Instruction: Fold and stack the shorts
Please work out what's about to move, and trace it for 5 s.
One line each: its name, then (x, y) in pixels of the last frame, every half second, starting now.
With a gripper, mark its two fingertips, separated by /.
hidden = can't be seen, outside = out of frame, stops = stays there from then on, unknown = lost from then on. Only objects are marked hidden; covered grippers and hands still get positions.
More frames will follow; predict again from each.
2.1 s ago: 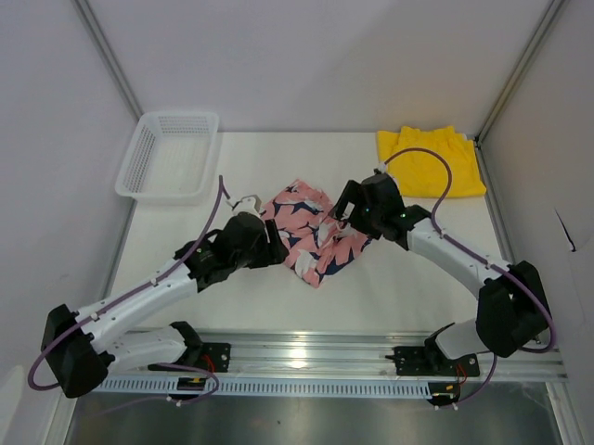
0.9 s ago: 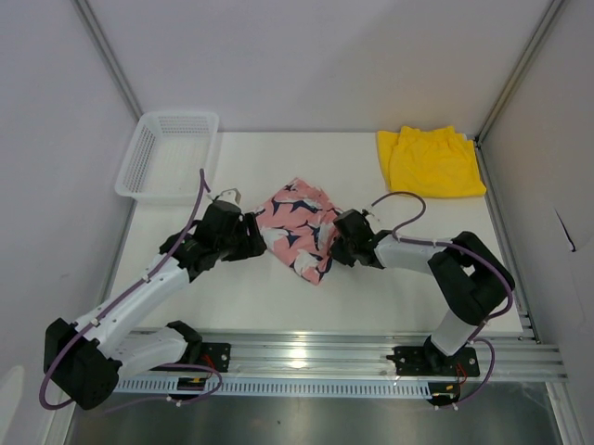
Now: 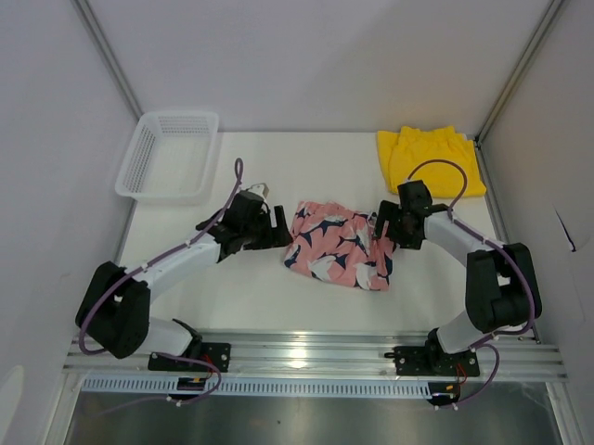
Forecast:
robot's left gripper: (267, 242)/(291, 240) (286, 232)/(309, 230) (294, 232)/(313, 230) (296, 232)/(306, 230) (294, 232)/(307, 231) (279, 229)/(300, 226) (283, 230)/(303, 225) (288, 233)/(307, 226) (289, 232)/(307, 224) (293, 231)/(308, 226) (299, 229)/(305, 228)
robot's right gripper: (374, 238)/(399, 245) (372, 248)/(392, 255) (372, 246)/(389, 251) (370, 244)/(381, 247) (372, 244)/(377, 245) (374, 242)/(379, 243) (374, 243)/(379, 244) (374, 243)/(379, 244) (373, 243)/(378, 244) (372, 244)/(377, 245) (370, 242)/(373, 243)

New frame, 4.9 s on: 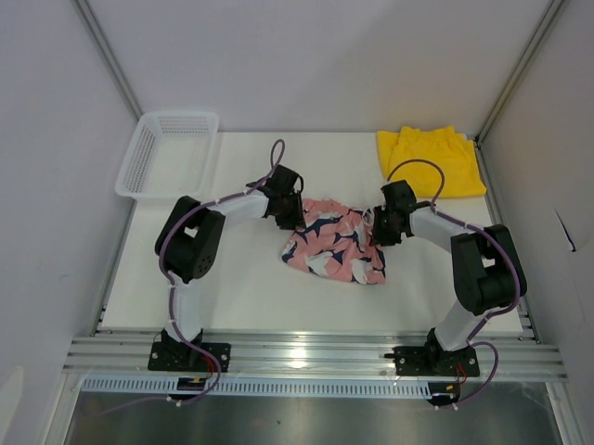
pink patterned shorts: (335, 241) (329, 238) (308, 238) (307, 238) (307, 238) (300, 239) (293, 241) (285, 241) (278, 242) stops
yellow shorts: (431, 163) (431, 163) (431, 163) (431, 163) (431, 163) (414, 186) (397, 210) (392, 216) stops
robot's left gripper: (298, 229)/(305, 228) (293, 229)/(297, 229) (263, 235)/(267, 234) (264, 235)/(267, 235) (266, 235)/(269, 235) (254, 238)/(257, 237) (248, 241)/(251, 240) (245, 242)/(247, 241) (231, 245)/(234, 244) stops
robot's right gripper: (371, 243)/(374, 244) (359, 238)/(363, 239) (362, 200)/(381, 202) (380, 181)/(397, 181) (394, 180)/(397, 179) (388, 206)/(388, 206) (351, 240)/(365, 236) (343, 228)/(364, 227) (312, 228)/(333, 228) (304, 233)/(324, 233) (302, 233)/(314, 232)

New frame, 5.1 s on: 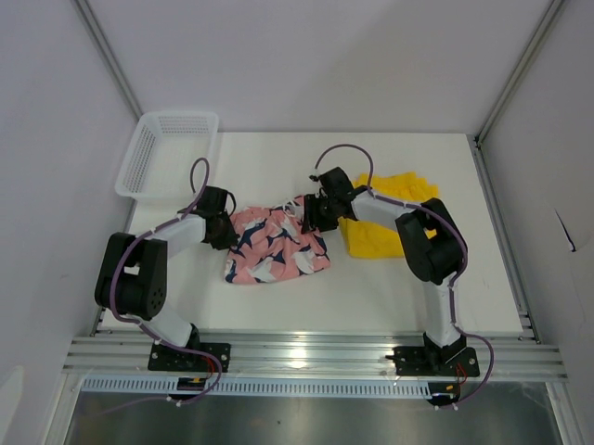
pink patterned shorts: (276, 242) (277, 242) (283, 242) (307, 225) (359, 200) (397, 211) (397, 212) (394, 210) stops
robot's left gripper: (232, 246)/(234, 244) (235, 244)/(236, 243) (244, 238)/(245, 238) (270, 215)/(270, 215) (325, 199)/(326, 199) (364, 206)/(365, 205) (360, 210)/(361, 209) (357, 204)/(358, 204) (357, 199)/(358, 199) (353, 203)/(355, 203) (328, 213)/(348, 210)
robot's right gripper: (303, 233)/(313, 232) (310, 233)/(310, 233) (307, 227)/(307, 227) (332, 206)/(332, 206) (381, 184)/(381, 184) (420, 197)/(420, 197) (418, 198)/(418, 198) (417, 196)/(417, 196) (417, 195)/(417, 195) (417, 200)/(418, 201) (424, 189)/(443, 197)

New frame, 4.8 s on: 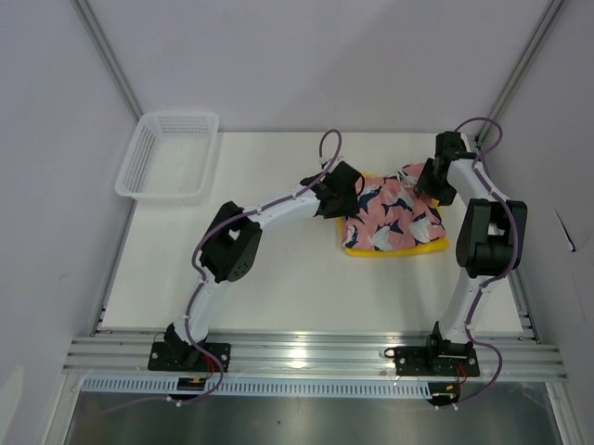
pink patterned shorts: (393, 210) (391, 210) (391, 207) (392, 203) (406, 182) (418, 164) stops
yellow shorts: (391, 215) (391, 215) (391, 212) (392, 208) (406, 186) (419, 168) stops
robot's left gripper: (337, 214)/(354, 211) (312, 202)/(333, 199) (289, 217)/(309, 215) (294, 210)/(314, 208) (296, 209)/(316, 208) (297, 210)/(317, 209) (297, 210)/(316, 209) (289, 206)/(309, 207) (265, 218)/(286, 218) (240, 240)/(263, 238) (238, 243)/(264, 240)
robot's right gripper: (420, 197)/(437, 204) (415, 163)/(432, 173) (379, 179)/(384, 191) (384, 179)/(387, 191) (409, 148)/(413, 162) (405, 141)/(413, 160) (408, 131)/(425, 146) (394, 192)/(421, 199) (376, 229)/(404, 230) (370, 230)/(398, 231) (370, 231)/(397, 233)

